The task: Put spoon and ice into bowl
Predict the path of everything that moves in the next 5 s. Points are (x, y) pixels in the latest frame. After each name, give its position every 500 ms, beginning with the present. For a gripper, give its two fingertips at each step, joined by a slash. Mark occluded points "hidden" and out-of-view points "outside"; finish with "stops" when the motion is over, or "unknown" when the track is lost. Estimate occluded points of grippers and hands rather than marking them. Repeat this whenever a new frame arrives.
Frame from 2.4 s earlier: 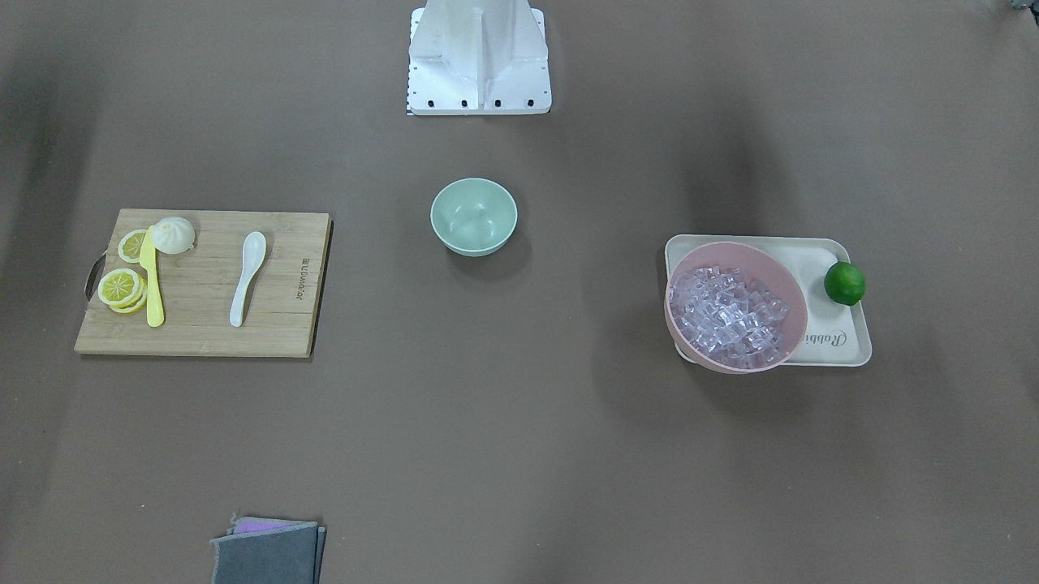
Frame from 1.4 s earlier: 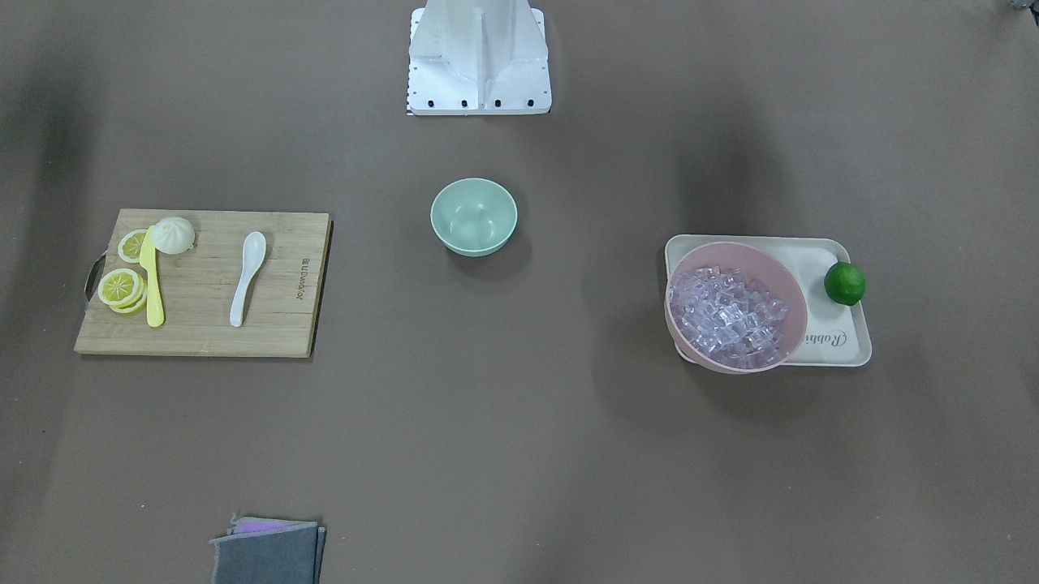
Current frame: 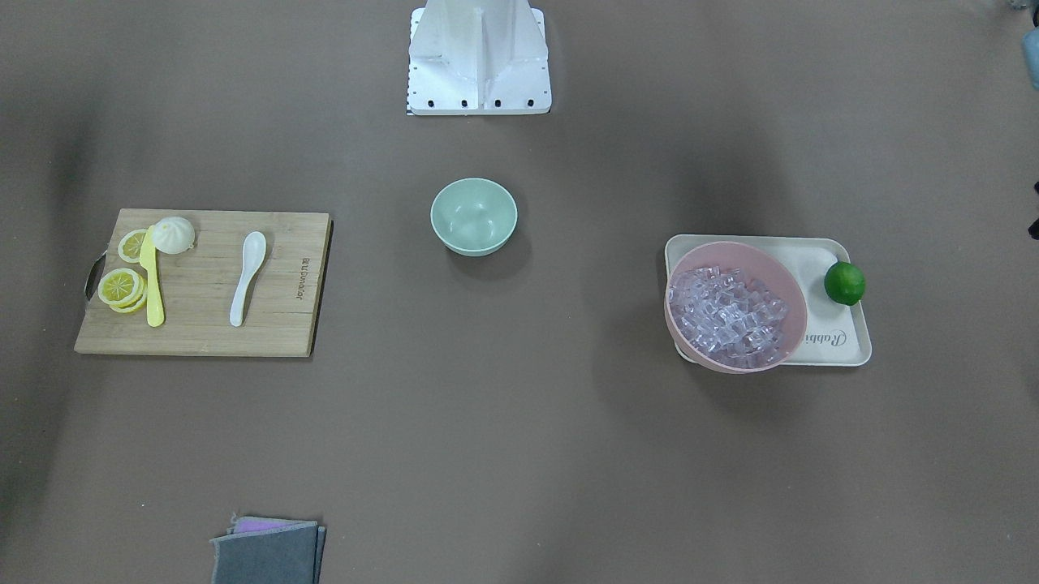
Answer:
clear ice cube: (729, 313) (729, 313) (729, 313) (729, 313) (729, 313) (729, 313) (729, 313) (706, 302) (672, 286) (556, 232) (490, 210)
robot's left gripper: outside (974, 295)/(904, 264) (853, 321)/(789, 290) (782, 323)/(730, 297) (762, 324)/(729, 307) (751, 322)/(720, 305) (744, 321)/(715, 306) (735, 316)/(716, 306) (691, 295)/(671, 285) (553, 243)/(536, 233) (483, 210)/(467, 201)
robot's right gripper: outside (63, 230)/outside (157, 245)/(84, 256) (169, 245)/(97, 257) (172, 245)/(100, 257) (171, 245)/(100, 257) (171, 245)/(99, 257) (172, 245)/(100, 257) (172, 246)/(101, 258) stops

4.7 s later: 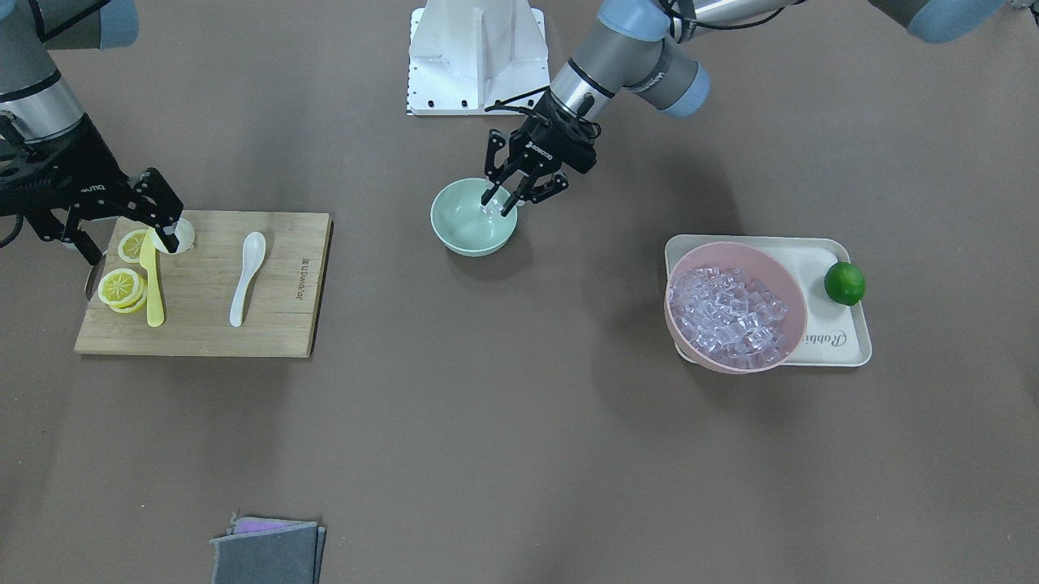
white spoon: (248, 273) (248, 273) (248, 273) (248, 273) (248, 273) (248, 273) (248, 273) (248, 273) (248, 273) (254, 272) (330, 252)
clear ice cube: (495, 204) (486, 215) stops
robot's left gripper: (501, 216)/(484, 207) (481, 211)/(464, 202) (477, 202)/(440, 178) (521, 208)/(469, 176) (779, 269)/(718, 239) outside/(987, 249) outside/(1033, 245) stops
robot's right gripper: (173, 250)/(101, 261) (180, 252)/(107, 263) (188, 255)/(116, 266) (202, 259)/(132, 266) (227, 270)/(163, 268) (254, 279)/(194, 274) (266, 298)/(220, 295) (254, 303)/(222, 300) (256, 301)/(231, 299) (258, 297)/(247, 296) (309, 286)/(299, 284)

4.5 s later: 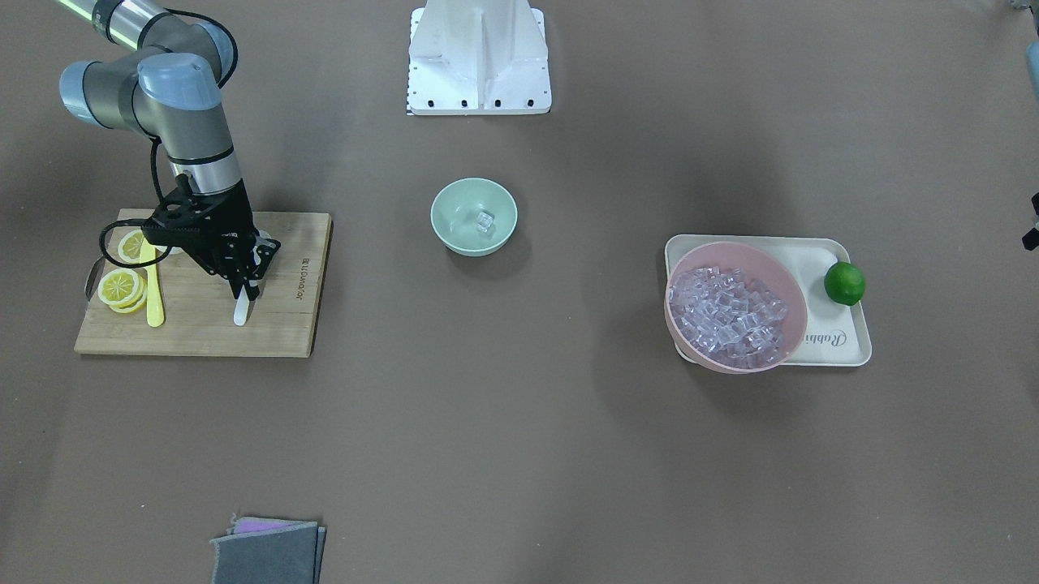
white spoon: (248, 274) (324, 253) (400, 232) (437, 214) (451, 221) (456, 229) stops
robot's left gripper: outside/(1032, 246) outside/(1031, 246) outside/(1032, 248) outside/(1032, 249) outside/(1031, 250) outside/(1032, 250) outside outside outside stops
robot's right gripper: (256, 298)/(246, 297) (302, 287)/(292, 285) (401, 255)/(391, 253) (448, 231)/(438, 229) (459, 231)/(435, 227) (473, 227)/(416, 221) (438, 256)/(374, 251) (403, 271)/(335, 270) (270, 304)/(195, 309) (51, 301)/outside outside

